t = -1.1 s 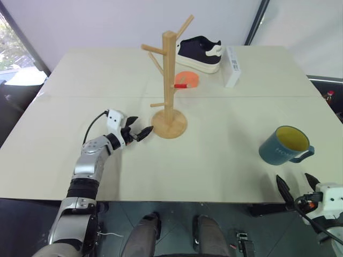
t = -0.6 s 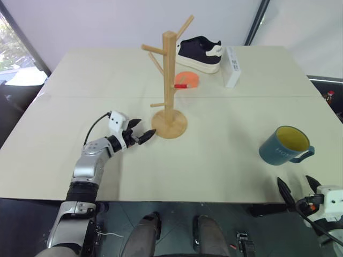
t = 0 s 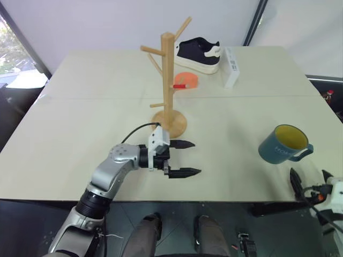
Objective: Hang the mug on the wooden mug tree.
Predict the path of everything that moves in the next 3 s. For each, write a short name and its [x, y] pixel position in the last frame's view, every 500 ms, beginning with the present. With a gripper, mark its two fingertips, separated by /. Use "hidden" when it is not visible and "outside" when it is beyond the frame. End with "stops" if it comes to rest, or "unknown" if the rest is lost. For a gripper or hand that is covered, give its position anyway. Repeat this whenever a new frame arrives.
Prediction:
teal mug with yellow interior: [285, 145] [284, 144] [265, 136] [217, 116] [185, 102] [179, 103] [167, 103]
left gripper: [195, 145]/[202, 171] [198, 144]/[204, 171] [186, 137]/[193, 162] [157, 120]/[168, 141] [137, 109]/[150, 127] [133, 109]/[147, 126] [133, 107]/[147, 125]
right gripper: [292, 168]/[322, 170] [294, 158]/[318, 158] [273, 141]/[288, 139] [226, 110]/[232, 104] [193, 88]/[194, 81] [184, 88]/[185, 82] [173, 90]/[174, 85]

